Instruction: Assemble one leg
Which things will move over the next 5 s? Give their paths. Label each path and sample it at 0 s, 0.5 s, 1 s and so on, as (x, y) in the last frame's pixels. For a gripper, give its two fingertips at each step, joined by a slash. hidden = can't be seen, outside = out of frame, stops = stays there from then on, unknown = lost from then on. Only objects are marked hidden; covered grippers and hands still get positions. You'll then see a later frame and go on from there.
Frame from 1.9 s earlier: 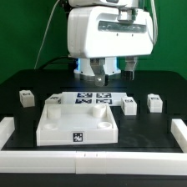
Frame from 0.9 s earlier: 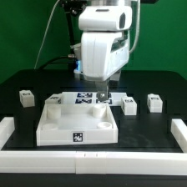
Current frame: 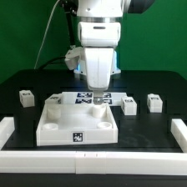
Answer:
white square tabletop: (77, 124) (77, 124) (77, 124) (77, 124) (77, 124) (79, 125) (83, 126) (97, 130) (122, 136) (134, 138) (136, 138)
gripper: (98, 102)/(97, 92) (94, 104)/(90, 94) (89, 107)/(84, 96) (84, 115)/(80, 103) (83, 116)/(81, 106) (82, 111)/(81, 110) (82, 111)/(81, 110) (99, 115)/(99, 114) (125, 122)/(124, 121) (138, 125)/(138, 123) (135, 125)/(134, 122)

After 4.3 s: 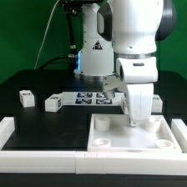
white square tabletop: (133, 138) (135, 138) (138, 139) stops
gripper: (135, 124)/(134, 123) (135, 124)/(135, 123) (137, 130)/(132, 118) (137, 130)/(132, 118) (137, 105)/(136, 95) (133, 106)/(140, 97) (128, 101)/(152, 97) (144, 97)/(170, 96) (144, 96)/(170, 95) (142, 95)/(167, 94) (142, 100)/(165, 100)

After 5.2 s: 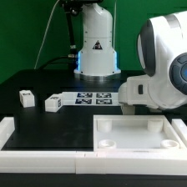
white table leg with tags: (155, 103) (154, 103) (153, 103) (154, 86) (157, 77) (156, 79) (160, 76) (165, 78) (171, 85) (176, 91) (177, 99)
gripper: (141, 101)/(165, 101) (146, 102)/(159, 102) (148, 102)/(158, 102) (148, 86)/(159, 86) (152, 78)/(164, 78) (150, 79)/(161, 79) (153, 69)/(166, 69) (154, 71)/(168, 70) (164, 80)/(179, 78) (169, 89)/(184, 87) (167, 93)/(183, 92)

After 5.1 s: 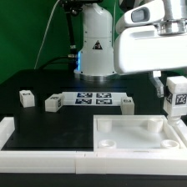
white table leg with tags: (176, 100) (174, 112) (173, 119) (173, 122) (173, 125) (173, 127) stops
gripper: (167, 95)/(182, 93) (166, 108)/(180, 106) (164, 114)/(179, 112) (163, 122)/(177, 120) (163, 123)/(178, 121) (154, 124)/(185, 120) (158, 112)/outside (157, 113)/outside (154, 112)/outside (156, 117)/outside (165, 115)/(181, 114)

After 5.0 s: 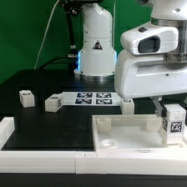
white square tabletop: (138, 138) (141, 138) (143, 137) stops
white table leg with tags: (173, 127) (175, 127) (176, 127) (177, 128) (177, 128) (177, 128) (177, 128) (176, 128) (176, 129) stops
gripper: (165, 115)/(181, 114) (168, 114)/(185, 116) (174, 113)/(185, 119) (167, 111)/outside (161, 116)/outside (163, 122)/outside (172, 120)/(185, 117) (167, 119)/(185, 120) (167, 117)/(181, 122) (165, 116)/(184, 124) (161, 115)/outside

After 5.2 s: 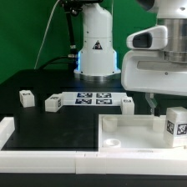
gripper: (161, 115)/outside (162, 119)/outside (172, 118)/outside (169, 116)/(185, 119) (171, 115)/(182, 121) (170, 112)/outside (168, 113)/outside (163, 118)/outside (167, 119)/outside (170, 118)/outside (171, 116)/(185, 120)

